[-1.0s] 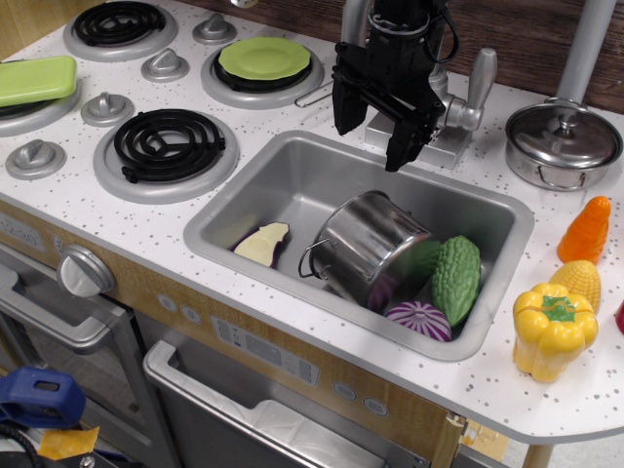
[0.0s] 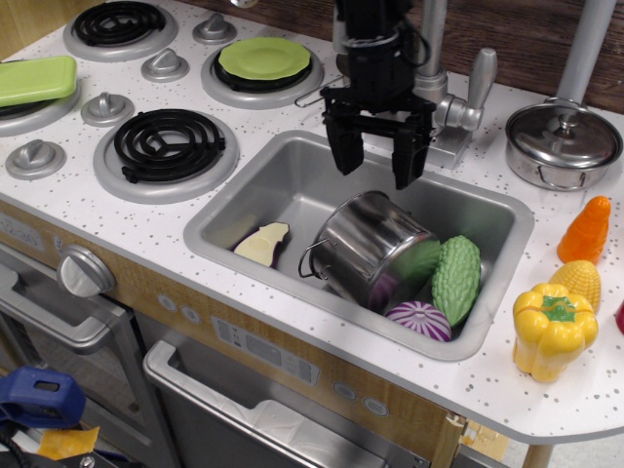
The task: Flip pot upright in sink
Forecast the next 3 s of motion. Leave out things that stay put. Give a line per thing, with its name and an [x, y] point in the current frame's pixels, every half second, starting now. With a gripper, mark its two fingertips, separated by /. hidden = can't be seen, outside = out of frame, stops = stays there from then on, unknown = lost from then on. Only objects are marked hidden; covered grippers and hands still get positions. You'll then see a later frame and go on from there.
stainless steel pot: [373, 253] [373, 253] [373, 254] [375, 255] [370, 259] [347, 233] [361, 232]
black robot gripper: [347, 173]/[403, 187] [352, 195]/[409, 203] [357, 216]/[416, 219] [378, 218]/[418, 218] [409, 224]/[416, 229] [400, 210]/[406, 215] [417, 220]/[425, 225]

